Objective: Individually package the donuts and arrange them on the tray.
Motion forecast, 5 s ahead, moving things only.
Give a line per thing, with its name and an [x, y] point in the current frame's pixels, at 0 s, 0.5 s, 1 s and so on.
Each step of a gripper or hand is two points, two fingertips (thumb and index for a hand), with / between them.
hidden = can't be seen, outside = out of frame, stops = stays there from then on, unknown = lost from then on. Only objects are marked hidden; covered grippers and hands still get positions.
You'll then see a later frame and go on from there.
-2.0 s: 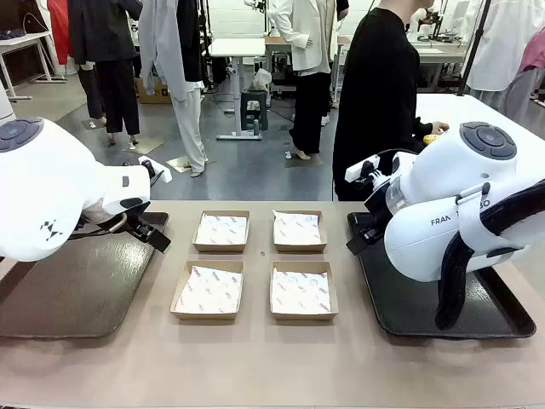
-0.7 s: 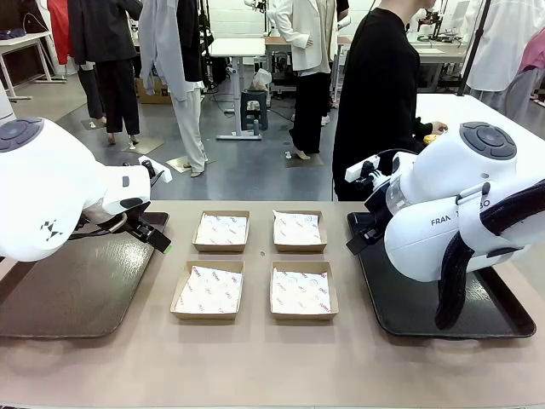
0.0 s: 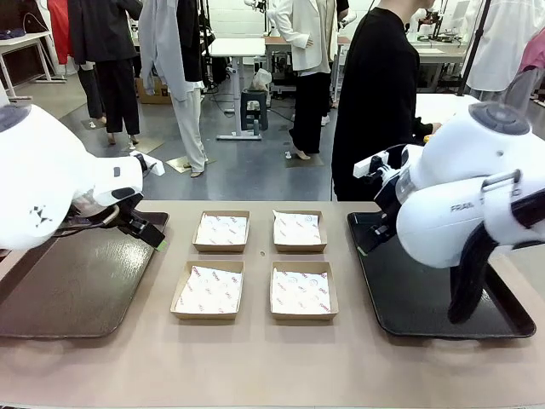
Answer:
small black serving tray: [456, 153] hidden [456, 150] [457, 145] [455, 144] [431, 149] [381, 150] [321, 149] [273, 146] [250, 151] [247, 160]
purple donut with white drizzle and sprinkles: hidden hidden hidden hidden [466, 148] [428, 151] [369, 150] [303, 146] [253, 140] [229, 144] [223, 154]
red glazed donut: hidden hidden hidden hidden [432, 142] [402, 141] [357, 139] [304, 134] [266, 130] [247, 133] [240, 141]
yellow sprinkled donut: [437, 141] hidden [437, 138] [439, 132] [438, 131] [424, 135] [389, 139] [340, 139] [299, 137] [281, 142] [280, 148]
chocolate sprinkled donut: hidden hidden hidden hidden [472, 136] [452, 144] [402, 150] [340, 151] [288, 147] [263, 153] [265, 161]
hand on the left: outside outside outside outside [446, 156]/[440, 165] [402, 155]/[394, 160] [338, 148]/[330, 154] [274, 140]/[267, 144] [232, 134]/[225, 135] [210, 138]/[203, 138] [200, 147]/[193, 148]
hand on the right: [439, 131]/[445, 129] outside [441, 129]/[447, 128] [447, 125]/[453, 123] [459, 127]/[465, 125] [457, 136]/[463, 135] [424, 145]/[430, 148] [370, 148]/[377, 154] [320, 149]/[327, 155] [299, 157]/[305, 162] [305, 162]/[311, 168]
robot's left gripper: [160, 246]/[131, 230] [119, 253]/[95, 232] [78, 259]/[54, 237] [87, 266]/[65, 248] [68, 221]/[76, 242] [42, 206]/[50, 246] [22, 207]/[30, 249] [4, 206]/[13, 249] outside/[6, 252] stops
robot's right gripper: [393, 231]/[364, 250] [435, 238]/[404, 264] [450, 247]/[419, 274] [445, 252]/[414, 274] [448, 268]/[428, 247] [483, 247]/[484, 204] [488, 267]/[494, 227] [508, 274]/[515, 234] [513, 271]/[521, 230] stops

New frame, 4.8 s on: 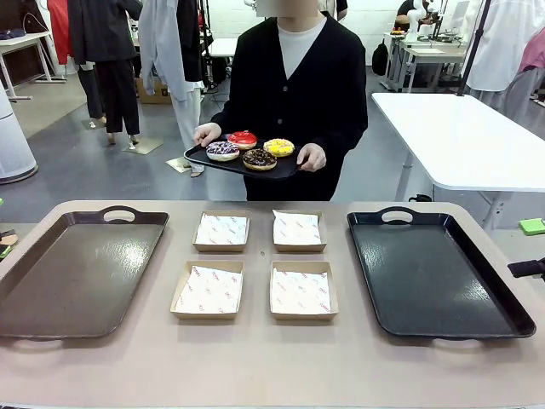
small black serving tray: [244, 158] [250, 162] [247, 168] [245, 172] [248, 172] [255, 168] [262, 163] [269, 159] stops
purple donut with white drizzle and sprinkles: [222, 151] [225, 158] [221, 166] [219, 172] [222, 172] [230, 168] [237, 163] [244, 158] [245, 156] stops
red glazed donut: [242, 140] [238, 144] [230, 150] [225, 155] [228, 154] [235, 150] [241, 146] [247, 143] stops
yellow sprinkled donut: [278, 147] [283, 148] [276, 153] [273, 156] [275, 156] [281, 152] [287, 148] [292, 144] stops
chocolate sprinkled donut: [260, 160] [272, 163] [271, 170] [271, 174] [274, 174] [280, 169] [286, 165] [292, 160] stops
hand on the left: [204, 145]/[197, 144] [195, 151]/[187, 153] [187, 159]/[179, 164] [183, 165]/[174, 171] [185, 165]/[177, 172] [193, 161]/[185, 168] [201, 157]/[194, 164] [208, 154]/[201, 160] stops
hand on the right: [299, 163]/[303, 169] [315, 161]/[323, 168] [312, 165]/[321, 171] [311, 167]/[320, 173] [313, 167]/[322, 173] [317, 163]/[327, 169] [322, 159]/[332, 164] [327, 155]/[336, 161] stops
robot's left gripper: outside/[7, 252] outside/[7, 252] outside/[7, 252] outside/[7, 252] outside/[7, 252] outside/[7, 252] outside/[6, 251] [49, 185]/[28, 216] [146, 217]/[104, 229] [187, 252]/[143, 255] [196, 274]/[155, 276]

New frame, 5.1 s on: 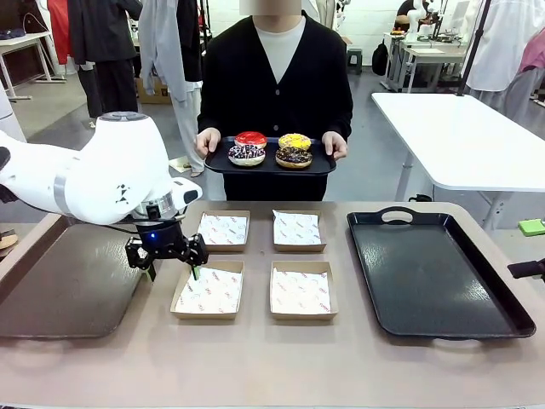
paper-lined cardboard box: [208, 291] [208, 291] [208, 291] [208, 291] [208, 291] [206, 291] [203, 291] [200, 265] [197, 233] [194, 201] [198, 197]
hand on the left: [211, 151]/[204, 157] [211, 151]/[204, 157] [211, 151]/[203, 157] [210, 151]/[202, 158] [209, 152]/[202, 158] [209, 152]/[201, 158] [209, 151]/[202, 157] [210, 150]/[202, 156] [211, 148]/[203, 155] [212, 147]/[203, 154] [220, 153]/[221, 157]
robot's left gripper: [197, 277]/[156, 279] [198, 284]/[158, 286] [198, 284]/[157, 285] [198, 284]/[157, 285] [183, 288]/[175, 288] [182, 289]/[179, 289] [181, 287]/[180, 287] [174, 286]/[174, 286] [164, 240]/[164, 240] [164, 190]/[163, 190] [176, 192]/[176, 192]

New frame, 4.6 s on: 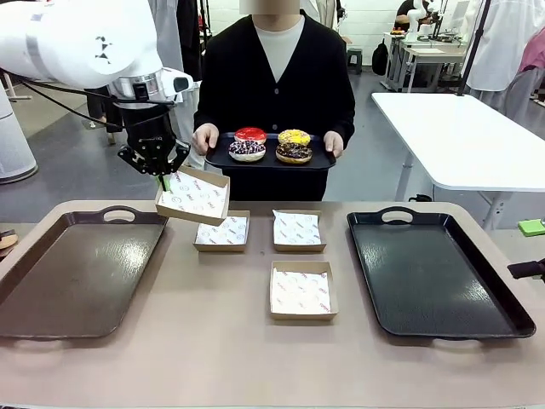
paper-lined cardboard box: [193, 195] [199, 198] [204, 201] [208, 203] [208, 204] [208, 205] [208, 205] [208, 205] [193, 211] [156, 226] [119, 241]
small black serving tray: [271, 152] [271, 153] [271, 155] [272, 156] [273, 158] [274, 159] [273, 160] [269, 162] stops
purple donut with white drizzle and sprinkles: [247, 151] [248, 153] [249, 155] [245, 163] [232, 179] [220, 196] [212, 205] [211, 205] [197, 211] [162, 227] [128, 242]
red glazed donut: [250, 136] [251, 138] [252, 139] [253, 140] [253, 142] [253, 143] [252, 144] [248, 146] stops
yellow sprinkled donut: [294, 138] [294, 140] [295, 141] [296, 143] [296, 144] [296, 145] [295, 146] [291, 148] stops
chocolate sprinkled donut: [294, 153] [294, 155] [294, 157] [295, 159] [295, 160] [295, 161] [294, 161] [291, 163] stops
hand on the left: [212, 147]/[204, 153] [222, 154]/[225, 158] [232, 162]/[246, 162] [231, 171]/[252, 170] [214, 182]/[235, 186] [197, 193]/[217, 201] [197, 176]/[213, 184] [204, 155]/[207, 160] [201, 155]/[194, 160] stops
hand on the right: [329, 150]/[336, 156] [329, 152]/[336, 158] [329, 154]/[336, 160] [330, 155]/[336, 161] [330, 156]/[337, 162] [330, 157]/[337, 163] [330, 158]/[337, 164] [326, 160]/[333, 165] stops
robot's left gripper: [165, 188]/[164, 188] [179, 193]/[178, 193] [183, 198]/[183, 198] [183, 198]/[182, 198] [182, 198]/[182, 198] [182, 197]/[182, 198] [182, 198]/[182, 198] [182, 198]/[182, 198] [182, 198]/[181, 198] [147, 198]/[147, 198] [91, 232]/[90, 232]
robot's right gripper: [513, 272]/[521, 231] [513, 272]/[520, 231] [513, 272]/[520, 231] [513, 272]/[520, 231] [513, 272]/[520, 231] [513, 272]/[520, 231] [513, 272]/[520, 231] [513, 272]/[520, 231] [513, 276]/[518, 236] [496, 244]/[479, 207] [429, 244]/[386, 220]

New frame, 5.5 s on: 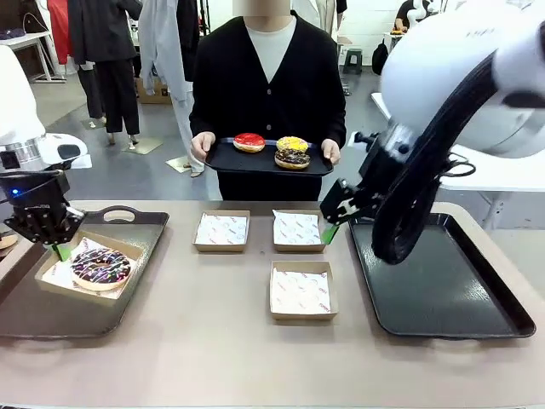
paper-lined cardboard box: [91, 268] [85, 276] [85, 276] [84, 275] [81, 280] [76, 291] [77, 293] [79, 294] [85, 293] stops
purple donut with white drizzle and sprinkles: [100, 268] [95, 277] [95, 277] [94, 276] [91, 281] [86, 292] [87, 294] [90, 295] [95, 294] stops
robot's left gripper: [65, 257]/[65, 257] [61, 265]/[60, 265] [61, 265]/[60, 265] [61, 265]/[61, 265] [56, 268]/[55, 268] [50, 281]/[50, 281] [51, 282]/[51, 282] [53, 285]/[53, 285] [59, 286]/[59, 286] [65, 284]/[64, 284] [82, 279]/[45, 280]
robot's right gripper: [375, 251]/[328, 240] [365, 265]/[319, 258] [363, 265]/[317, 258] [366, 266]/[321, 260] [364, 280]/[319, 278] [354, 289]/[310, 288] [352, 296]/[309, 295] [348, 296]/[306, 294] [349, 296]/[307, 293] [340, 299]/[316, 297] [336, 300]/[319, 298]

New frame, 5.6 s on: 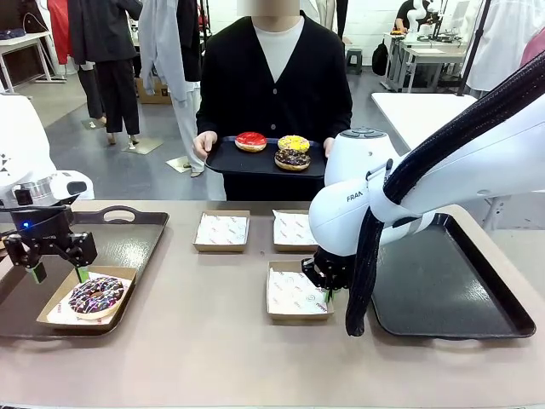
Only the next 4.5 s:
paper-lined cardboard box: [299, 291] [303, 286] [320, 259] [334, 220] [318, 195] [306, 181] [299, 183] stops
chocolate sprinkled donut: [292, 159] [292, 159] [292, 160] [293, 161] [292, 161] [290, 160] [289, 163] [287, 158] [281, 150] [275, 143]
hand on the left: [208, 150]/[204, 159] [208, 150]/[204, 159] [208, 150]/[204, 160] [209, 151]/[204, 160] [208, 151]/[204, 160] [208, 148]/[204, 158] [222, 143]/[220, 152] [267, 158]/[285, 154] [265, 155]/[286, 149] [263, 151]/[287, 144]
robot's left gripper: [83, 281]/[45, 281] [85, 278]/[41, 278] [81, 236]/[53, 251] [26, 207]/[17, 238] outside outside outside stops
robot's right gripper: [328, 299]/[328, 299] [331, 295]/[330, 295] [362, 263]/[361, 263] [371, 222]/[371, 222] [352, 197]/[352, 197] [340, 181]/[340, 181] [329, 180]/[328, 180] stops

